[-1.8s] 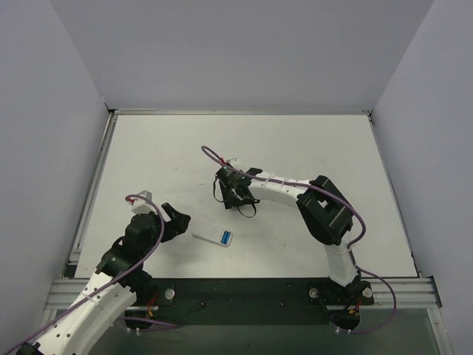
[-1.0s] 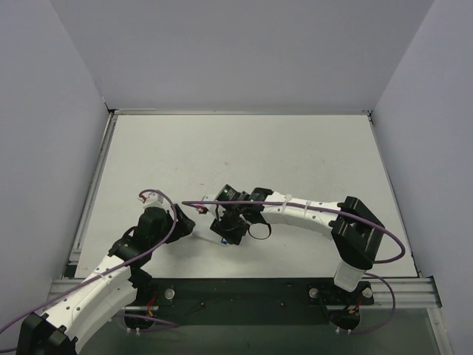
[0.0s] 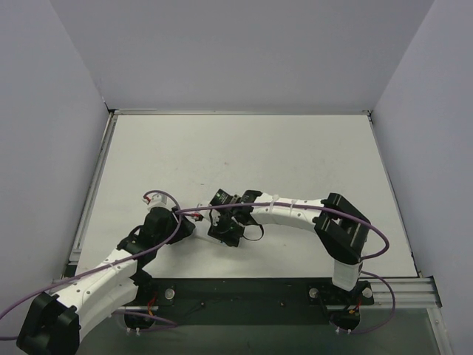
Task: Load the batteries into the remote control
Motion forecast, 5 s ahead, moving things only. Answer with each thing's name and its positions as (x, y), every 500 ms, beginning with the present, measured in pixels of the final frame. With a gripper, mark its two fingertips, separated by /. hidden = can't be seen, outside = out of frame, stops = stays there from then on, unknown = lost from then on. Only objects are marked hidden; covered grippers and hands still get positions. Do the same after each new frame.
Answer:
robot's right gripper: (230, 244)/(233, 232) (227, 242)/(231, 230) (227, 241)/(230, 229) (228, 242)/(231, 230) (226, 241)/(230, 230) (226, 242)/(230, 231) (227, 242)/(231, 230) (226, 242)/(230, 231) (225, 244)/(230, 231) (224, 235)/(232, 223) (239, 248)/(249, 238)

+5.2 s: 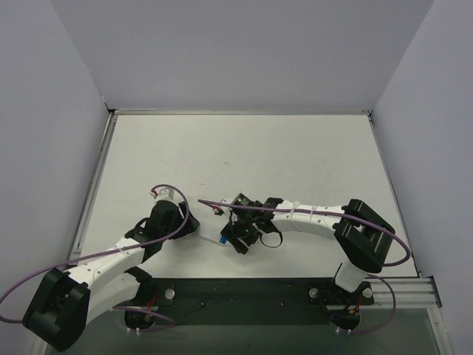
robot's left gripper: (184, 227)/(198, 222) (184, 226)/(198, 221) (185, 226)/(198, 222) (185, 227)/(198, 223) (185, 227)/(198, 222) (184, 229)/(197, 223) (179, 226)/(191, 219) (176, 226)/(188, 219) (176, 226)/(188, 219) (176, 228)/(188, 221) (181, 221)/(197, 215)
robot's right gripper: (238, 250)/(248, 236) (233, 247)/(241, 232) (234, 244)/(239, 233) (230, 236)/(234, 225) (228, 241)/(233, 230) (225, 241)/(229, 230) (225, 244)/(230, 232) (224, 244)/(229, 231) (223, 244)/(228, 232) (220, 243)/(227, 229) (231, 228)/(242, 219)

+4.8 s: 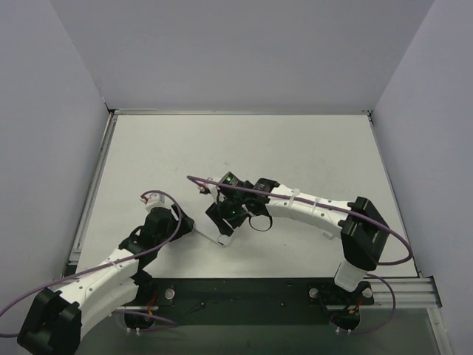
robot's left gripper: (177, 227)/(192, 220) (187, 217)/(204, 213) (188, 219)/(205, 215) (189, 220)/(205, 217) (192, 222)/(207, 219) (193, 223)/(208, 221) stops
robot's right gripper: (222, 232)/(232, 220) (233, 235)/(241, 230) (229, 237)/(237, 233) (228, 237)/(235, 234) (228, 237)/(234, 235) stops

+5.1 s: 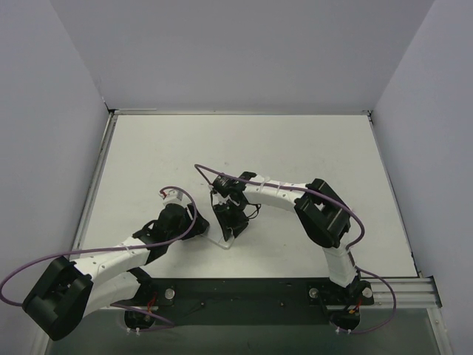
white remote control: (215, 235) (215, 235) (216, 236) (217, 236) (219, 236) (222, 237) (224, 238) (228, 239) stops
small white battery cover: (226, 241) (226, 241) (227, 241) (229, 240) (231, 240) (234, 239) (237, 239) (241, 237) stops
robot's left gripper: (195, 227)/(208, 223) (195, 227)/(208, 222) (195, 228)/(207, 223) (195, 230)/(208, 225) (193, 231)/(208, 225) (197, 229)/(211, 224) (201, 236)/(213, 231) (205, 244)/(218, 240) (201, 242)/(216, 237) (203, 239)/(218, 236) (205, 239)/(219, 235)
robot's right gripper: (226, 240)/(233, 237) (225, 239)/(233, 236) (223, 238)/(233, 237) (225, 235)/(236, 233) (231, 229)/(242, 228) (233, 228)/(243, 228) (240, 233)/(249, 233) (243, 228)/(252, 227) (243, 229)/(251, 229) (241, 235)/(249, 234) (243, 236)/(248, 236)

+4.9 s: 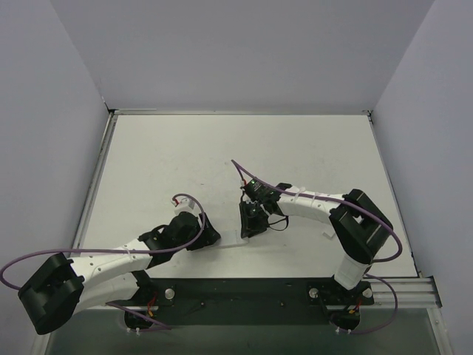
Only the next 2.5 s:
robot's left gripper: (205, 239)/(219, 235) (207, 239)/(219, 236) (208, 236)/(219, 234) (199, 233)/(215, 228) (148, 193)/(169, 183) (71, 205)/(92, 194)
robot's right gripper: (243, 236)/(248, 236) (243, 236)/(248, 236) (243, 238)/(247, 238) (237, 230)/(248, 229) (290, 175)/(321, 179) (362, 176)/(397, 189)

